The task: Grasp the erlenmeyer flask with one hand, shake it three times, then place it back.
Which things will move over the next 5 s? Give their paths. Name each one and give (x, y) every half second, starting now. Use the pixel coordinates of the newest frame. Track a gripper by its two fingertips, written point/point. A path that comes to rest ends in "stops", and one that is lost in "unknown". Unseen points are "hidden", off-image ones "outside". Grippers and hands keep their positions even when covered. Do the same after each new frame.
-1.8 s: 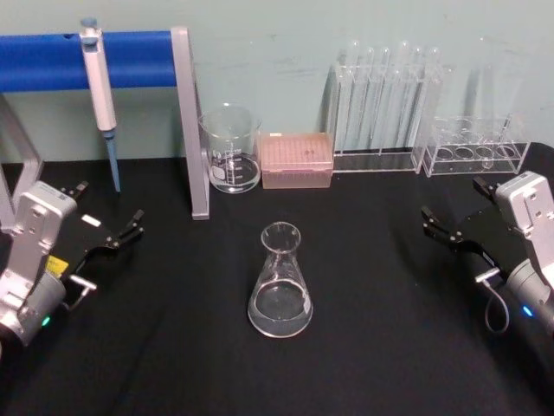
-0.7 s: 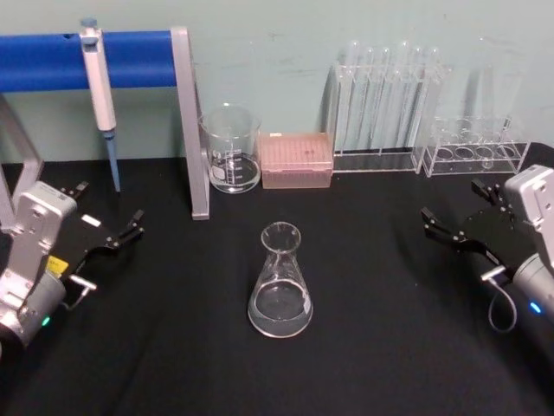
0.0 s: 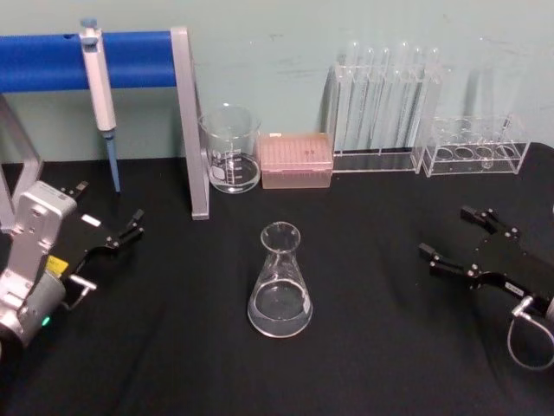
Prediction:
robot's right gripper: (426, 249)/(466, 214) (381, 264)/(413, 222) (341, 280)/(367, 235) (321, 282)/(345, 236) (299, 280)/(321, 235) (282, 275)/(302, 230) (269, 270)/(290, 225) stops

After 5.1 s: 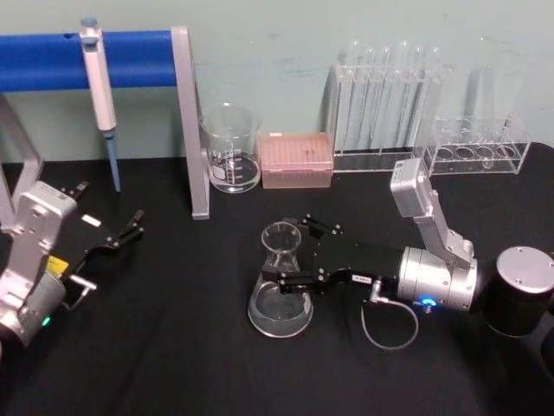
glass erlenmeyer flask: (280, 285) (281, 284) (282, 282) (284, 274) (293, 242) (329, 187) (343, 164) (276, 192) (211, 220) (236, 206) (383, 158)
robot's right gripper: (267, 270)/(287, 225) (269, 262)/(283, 232) (272, 257)/(281, 237) (272, 257)/(281, 237) (281, 224)/(292, 204) (327, 143)/(347, 126) (351, 128)/(374, 115) (272, 156)/(290, 137) (183, 198)/(197, 173) (231, 169)/(249, 147) (385, 126)/(410, 113)

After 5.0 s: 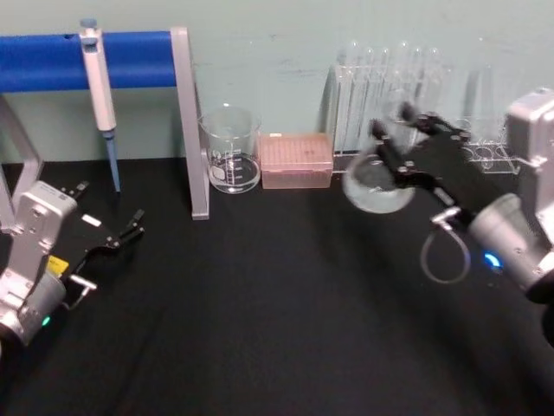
glass erlenmeyer flask: (383, 158) (420, 156) (391, 164) (362, 173) (333, 181) (336, 185) (338, 189) (292, 202) (276, 208) (274, 216) (272, 226)
robot's right gripper: (385, 126)/(410, 113) (418, 124)/(445, 113) (310, 147)/(333, 131) (243, 173)/(263, 152) (326, 150)/(348, 134) (405, 150)/(431, 138) (349, 156)/(372, 142) (276, 172)/(296, 155) (268, 177)/(287, 159) (263, 178)/(283, 160) (260, 194)/(277, 175)

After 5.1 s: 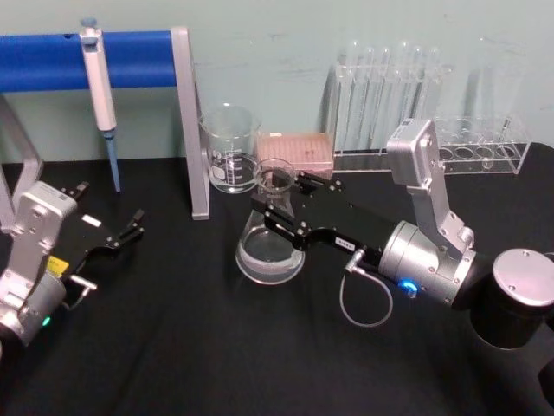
glass erlenmeyer flask: (272, 228) (274, 246) (277, 263) (278, 276) (277, 280) (276, 284) stops
robot's right gripper: (260, 199)/(278, 180) (263, 221)/(279, 202) (264, 239)/(279, 220) (265, 249)/(279, 230) (264, 254)/(278, 235) (264, 258)/(278, 239) (264, 258)/(278, 240) (264, 258)/(278, 240) (260, 264)/(282, 236) (257, 270)/(287, 230) (257, 270)/(287, 230)

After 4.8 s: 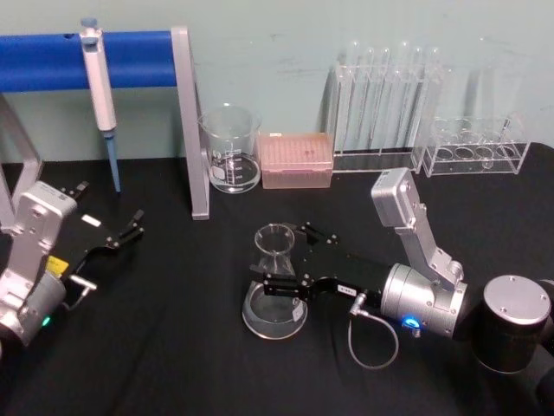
robot's right gripper: (257, 270)/(287, 230) (257, 272)/(287, 232) (276, 287)/(305, 247) (313, 289)/(343, 252) (338, 220)/(380, 191) (349, 194)/(398, 169) (354, 232)/(399, 207) stops

